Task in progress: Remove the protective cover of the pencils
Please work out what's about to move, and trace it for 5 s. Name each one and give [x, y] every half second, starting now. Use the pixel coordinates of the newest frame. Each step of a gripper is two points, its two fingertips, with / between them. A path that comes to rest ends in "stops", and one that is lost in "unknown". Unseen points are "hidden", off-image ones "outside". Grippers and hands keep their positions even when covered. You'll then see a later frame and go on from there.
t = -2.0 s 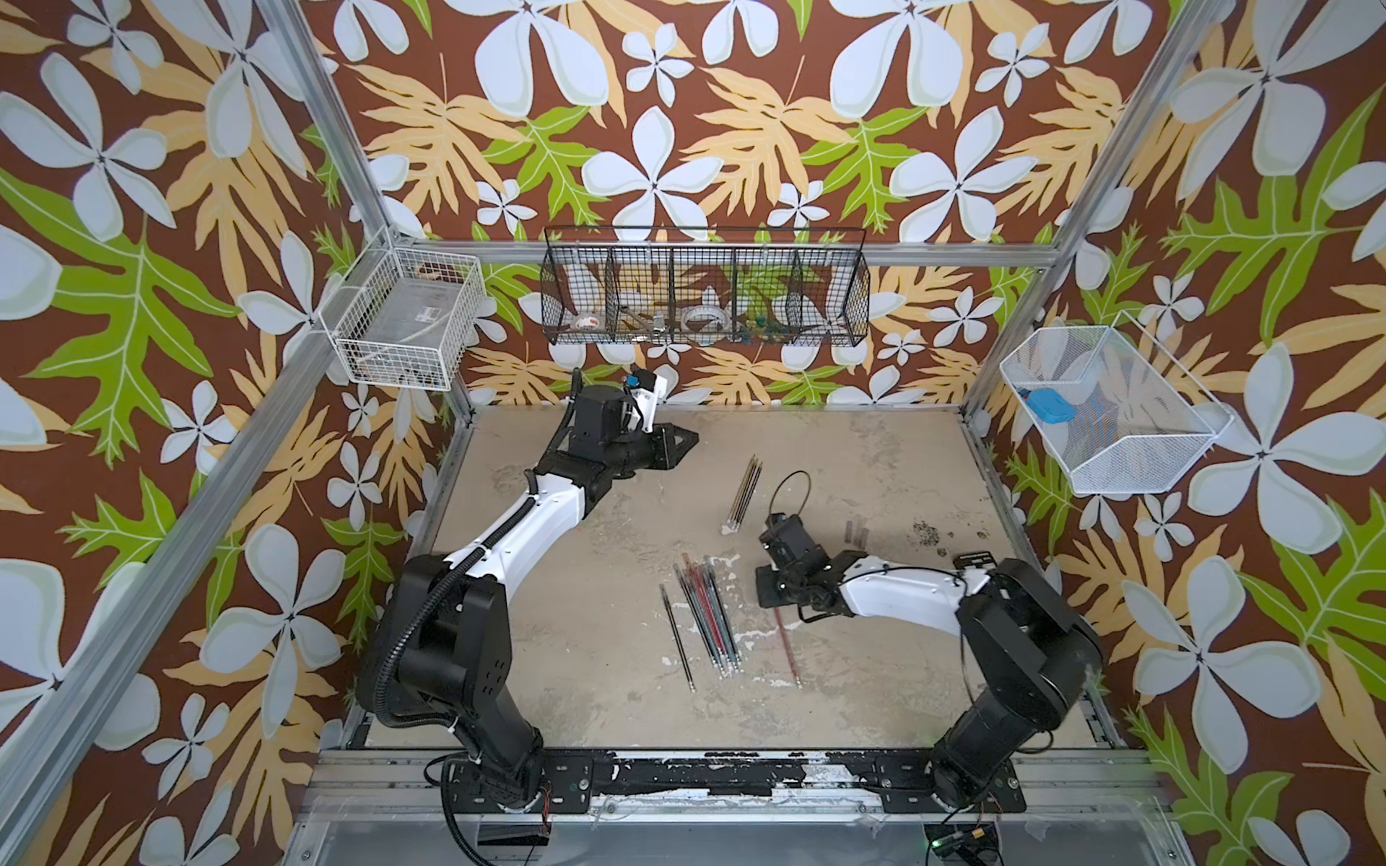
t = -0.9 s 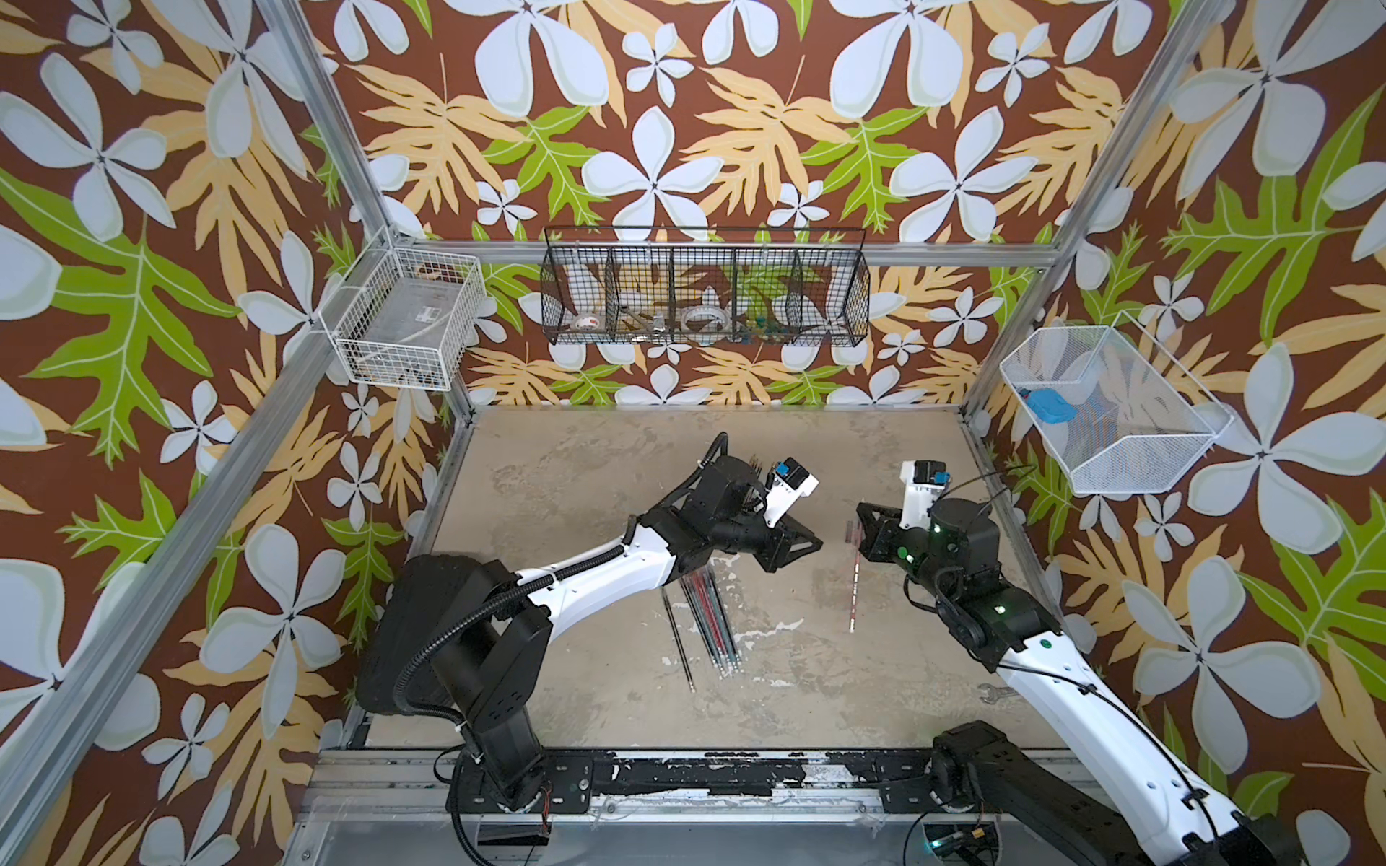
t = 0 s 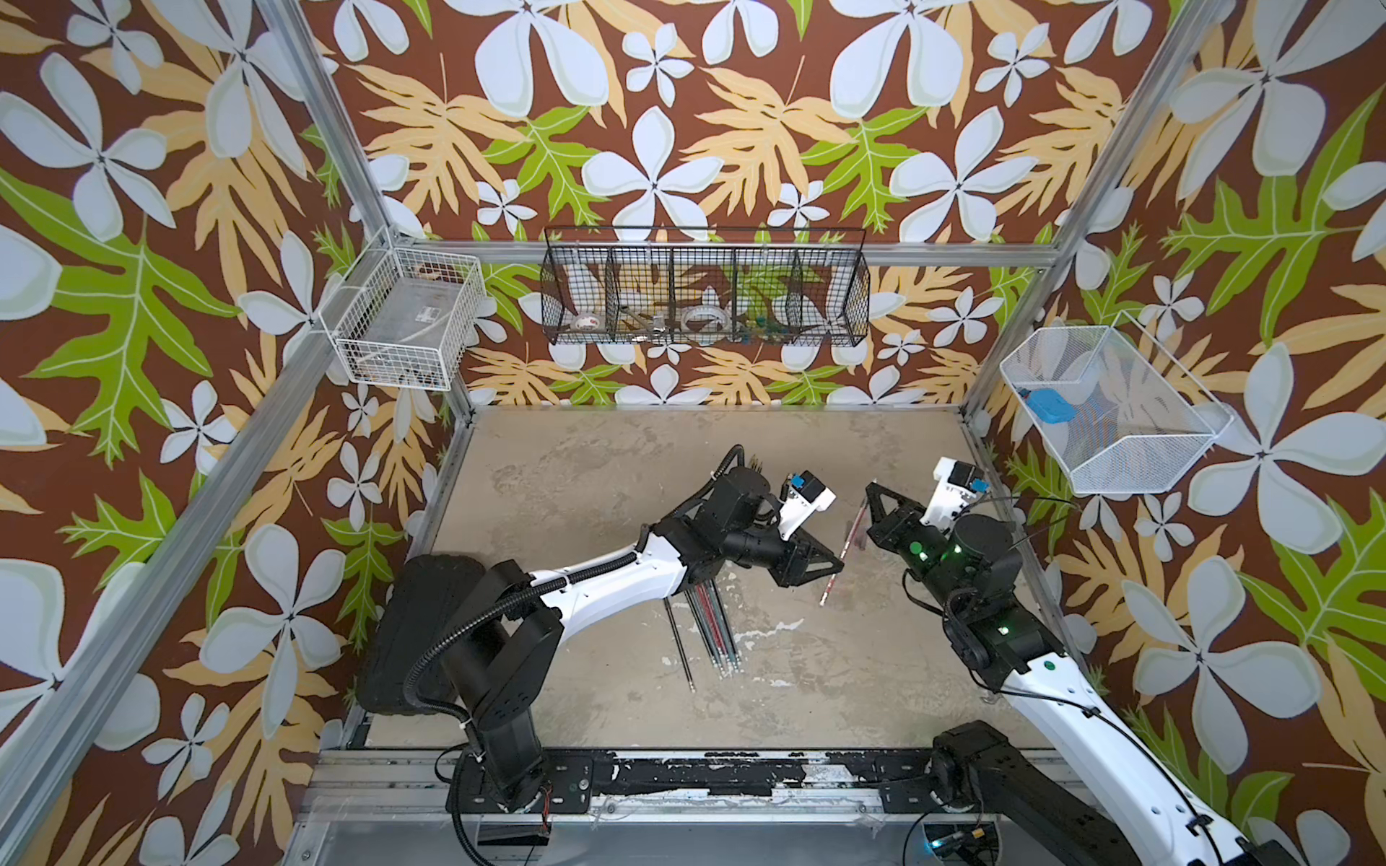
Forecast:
clear cap of red pencil: [871, 494] [881, 480] [876, 482] [858, 498] [861, 510] [866, 515] [863, 514] [863, 515] [866, 511] [874, 505] [900, 488]
robot's right gripper: [870, 486]/[871, 487] [883, 477]/[884, 477] [868, 469]/[889, 478] [868, 531]/[894, 538] [883, 522]/[900, 530] [880, 491]/[891, 499] [869, 504]/[878, 512] [862, 502]/[867, 508] [866, 498]/[868, 500] [877, 496]/[878, 498] [888, 488]/[889, 490]

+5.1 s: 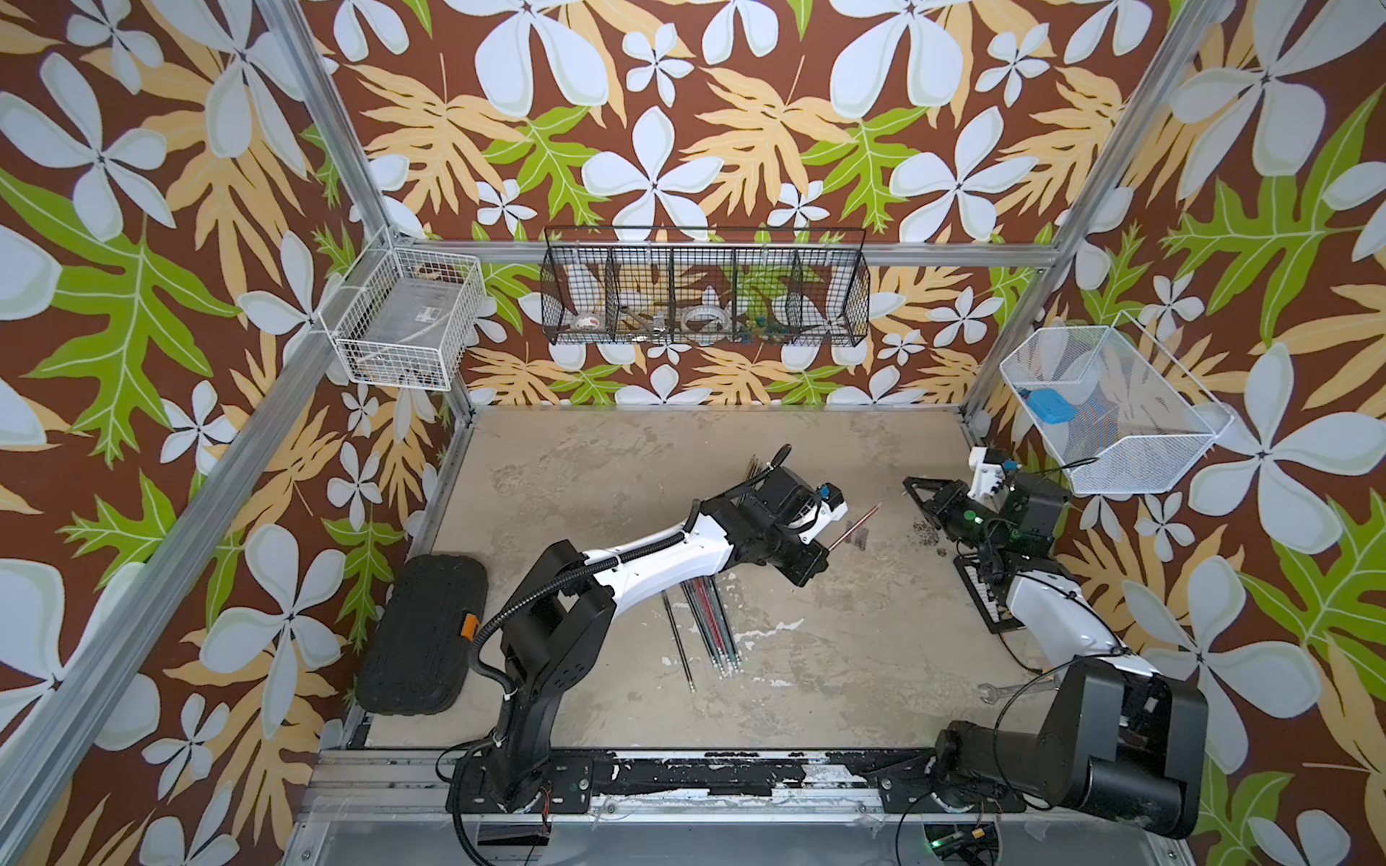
red pencil: [838, 539] [832, 541] [763, 480] [718, 451] [705, 442] [704, 447] [708, 460] [716, 472] [719, 476] [727, 483] [735, 489]
clear cap of red pencil: [907, 483] [909, 500] [889, 532] [874, 537] [868, 539] [870, 540] [874, 542] [872, 543] [871, 541] hidden hidden
robot's left gripper: [822, 565]/[825, 567] [816, 562]/[818, 564] [752, 502]/[755, 503] [716, 474]/[718, 474] [703, 468]/[705, 468] [700, 476]/[702, 476] [702, 487]/[705, 487] [717, 501]/[719, 501] [716, 503]/[718, 503] [718, 508]/[724, 508] [726, 474]/[732, 474]
robot's right gripper: [906, 481]/[907, 483] [908, 499]/[910, 501] [885, 540]/[887, 541] [875, 538]/[878, 539] [870, 541]/[872, 542] [872, 542]/[875, 543] [877, 543]/[881, 546] [874, 543]/[883, 547] [874, 543]/[883, 548] [875, 541]/[884, 545] [847, 529]/[855, 531]

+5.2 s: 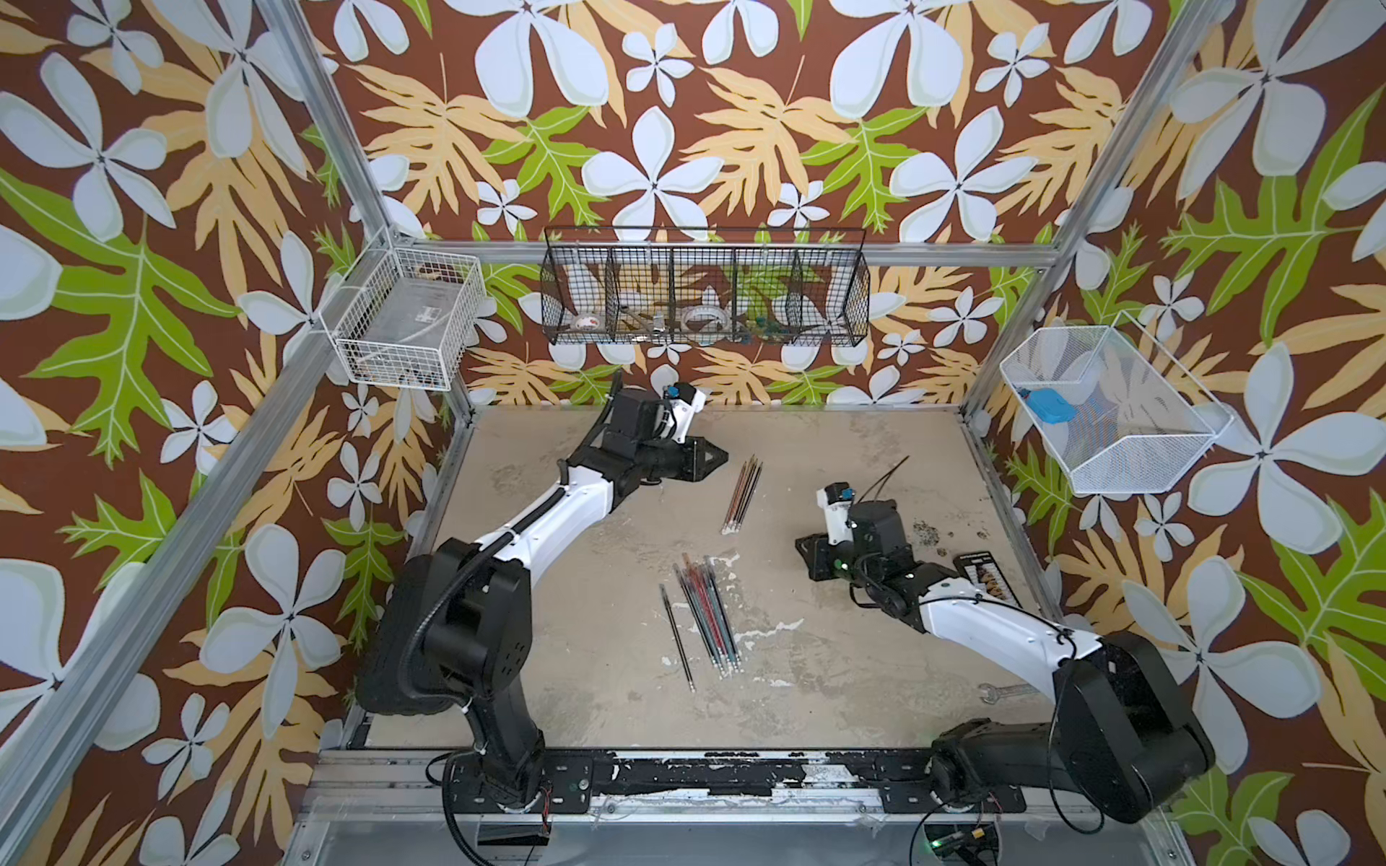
dark navy pencil: [721, 611] [721, 611] [723, 611] [774, 581] [825, 552] [851, 524] [846, 504] [844, 505] [842, 528] [841, 552] [839, 558]
clear cap of navy pencil: [708, 563] [708, 563] hidden hidden hidden [872, 463] [870, 448] [869, 456] [872, 488] [874, 520] [874, 530]
robot's left gripper: [719, 456]/[725, 456] [700, 434]/[706, 434] [692, 427]/[697, 427] [692, 431]/[696, 430] [768, 478]/[774, 479] [817, 519]/[826, 527] [826, 536]/[836, 544] [835, 544]/[837, 545] [809, 537]/[811, 539] [825, 584]/[827, 586] [821, 582]/[823, 585]
robot's right gripper: [795, 543]/[803, 543] [710, 557]/[717, 554] [709, 565]/[716, 562] [752, 566]/[753, 565] [849, 509]/[850, 509] [871, 463]/[872, 463] [862, 456]/[864, 456] [864, 446]/[865, 446] [904, 488]/[925, 499] [882, 498]/[896, 505] [883, 510]/[893, 516]

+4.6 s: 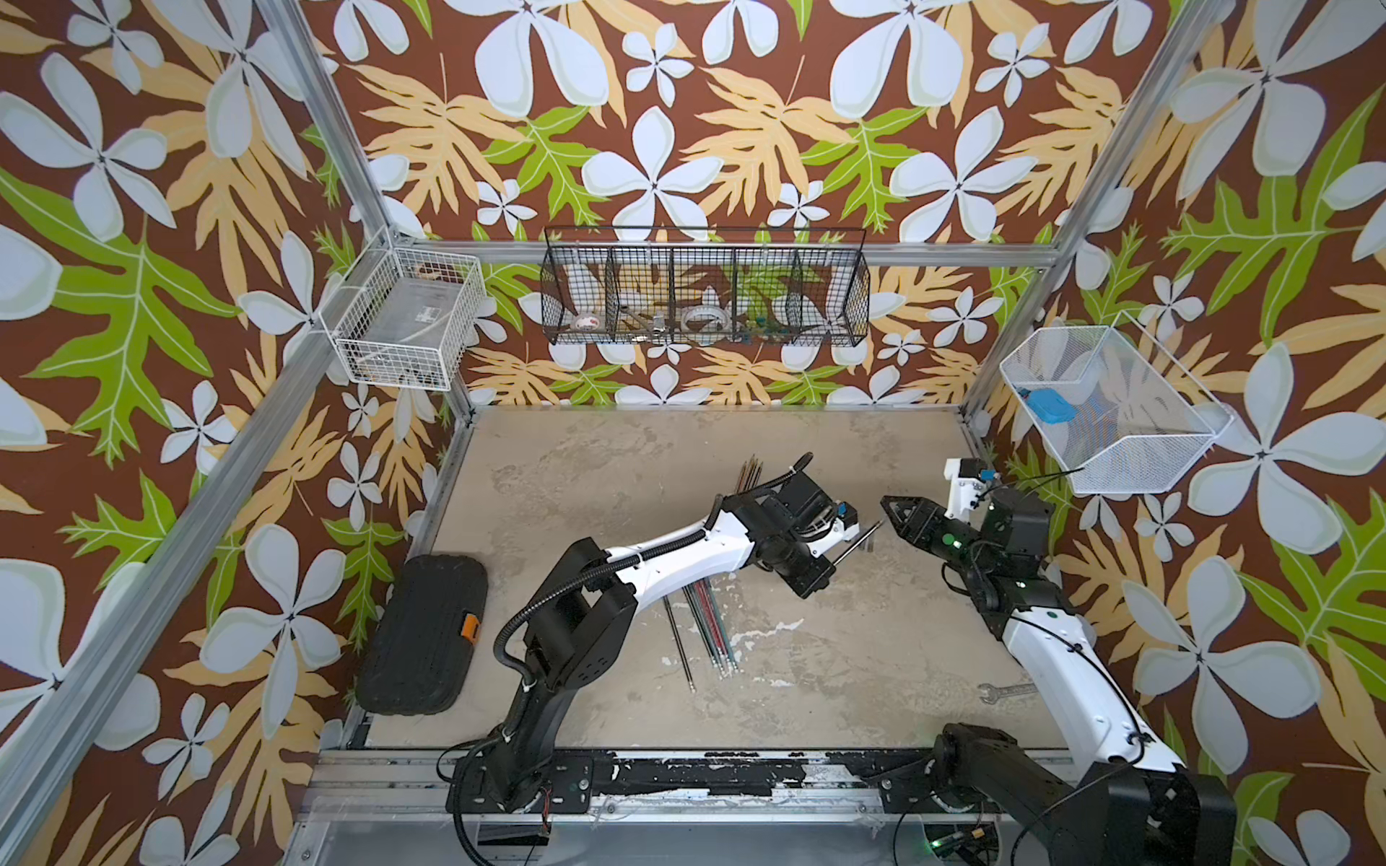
dark navy pencil: [840, 556] [839, 558] [843, 552] [853, 537] [860, 534] [857, 532] [832, 524] [801, 493] [775, 469] [767, 459] [767, 459]
clear cap of navy pencil: [875, 526] [873, 531] [879, 523] [890, 504] [906, 495] [889, 518] [807, 625] [815, 630] [819, 632] hidden hidden
robot's left gripper: [824, 584]/[827, 586] [819, 583]/[822, 585] [818, 584]/[821, 586] [826, 567]/[828, 570] [835, 557]/[838, 560] [829, 563]/[832, 565] [812, 550]/[814, 552] [786, 520]/[789, 522] [768, 501]/[771, 502] [759, 489]/[762, 490] [761, 486]/[763, 487]
robot's right gripper: [883, 500]/[896, 506] [882, 512]/[892, 518] [880, 511]/[882, 513] [892, 494]/[893, 496] [911, 492]/[912, 494] [922, 484]/[923, 486] [916, 489]/[923, 497] [893, 531]/[908, 545] [837, 562]/[857, 566] [806, 608]/[839, 600] [807, 618]/[837, 611]

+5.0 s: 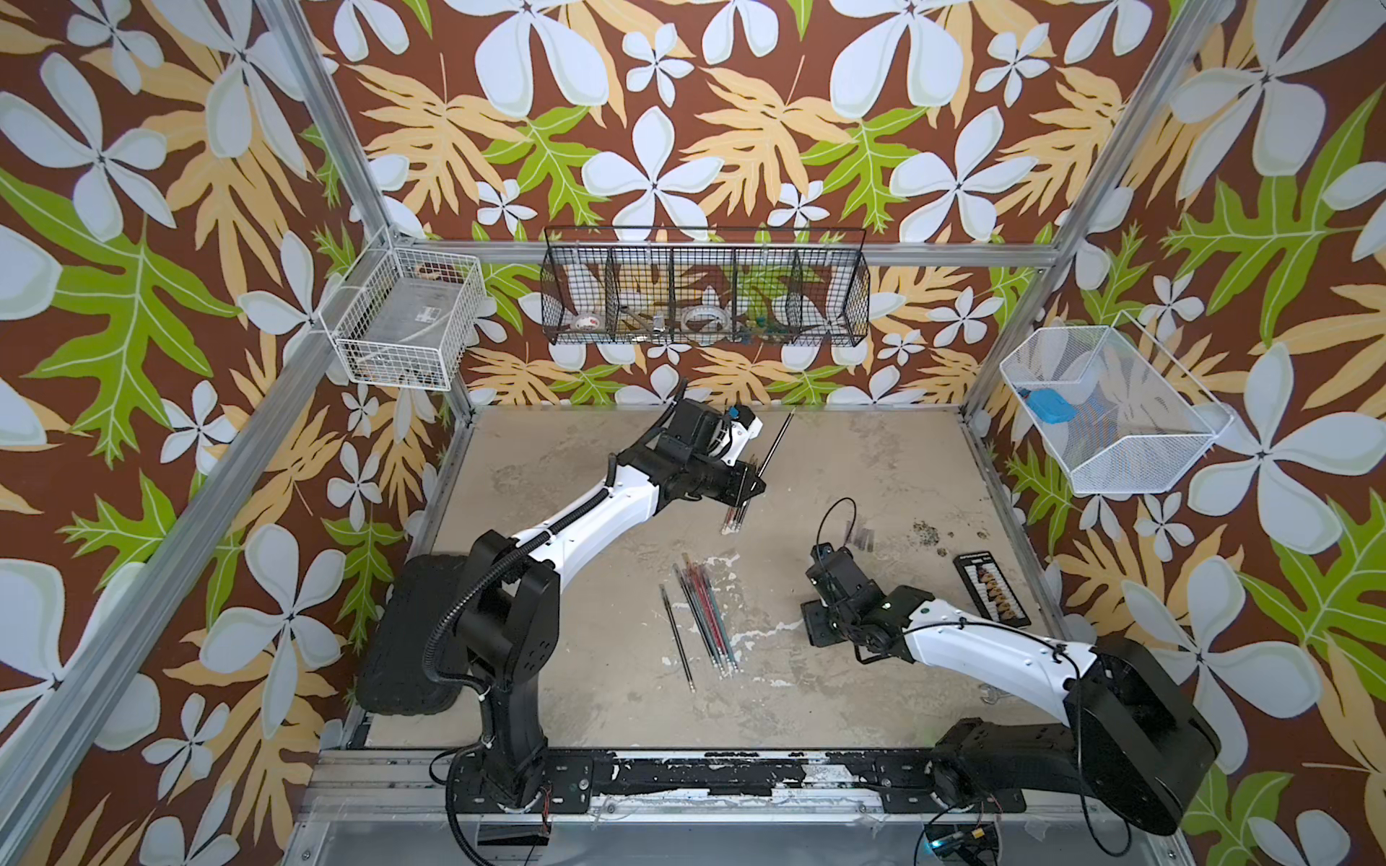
dark navy pencil: [767, 459] [767, 459] [767, 459] [767, 459] [767, 459] [767, 459] [769, 459] [769, 461] [769, 463] [749, 470] [728, 477]
robot's left gripper: [761, 486]/[763, 487] [760, 487]/[763, 488] [760, 487]/[763, 488] [760, 487]/[763, 488] [760, 487]/[763, 488] [762, 488]/[764, 489] [763, 490]/[766, 491] [763, 492]/[765, 493] [762, 494]/[765, 495] [732, 495]/[734, 495] [723, 501]/[727, 502]
robot's right gripper: [806, 620]/[837, 613] [809, 623]/[842, 616] [811, 605]/[831, 602] [808, 603]/[825, 601] [804, 588]/[805, 588] [879, 537]/[881, 538] [890, 534]/[892, 535] [879, 533]/[883, 535] [874, 530]/[882, 534] [866, 530]/[877, 535] [830, 583]/[857, 580]

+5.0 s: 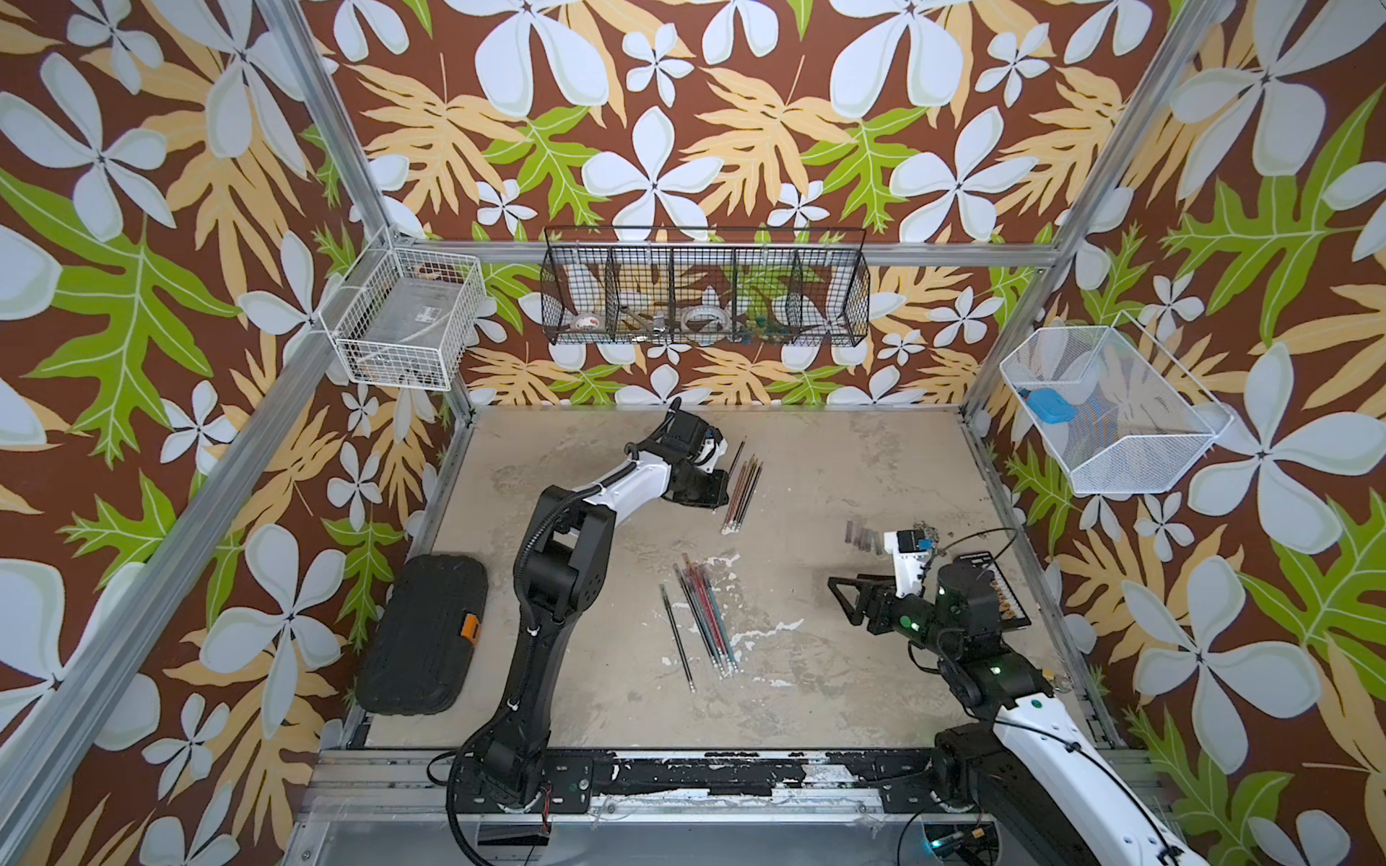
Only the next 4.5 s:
teal pencil: [717, 619] [717, 619] [717, 619] [717, 619] [717, 619] [717, 619] [721, 617] [780, 625] [840, 612] [864, 608]
robot's left gripper: [724, 501]/[727, 501] [721, 504]/[727, 505] [722, 499]/[728, 500] [690, 507]/[696, 508] [640, 488]/[655, 495] [637, 486]/[653, 492] [638, 486]/[654, 493] [645, 490]/[659, 496] [725, 532]/[740, 543] [790, 528]/[805, 541]
robot's right gripper: [830, 581]/[857, 579] [826, 591]/[860, 587] [826, 596]/[857, 596] [764, 602]/[791, 595] [698, 573]/[717, 568] [704, 569]/[713, 566] [704, 575]/[714, 572] [745, 578]/[747, 578] [843, 545]/[845, 545] [873, 550]/[875, 550]

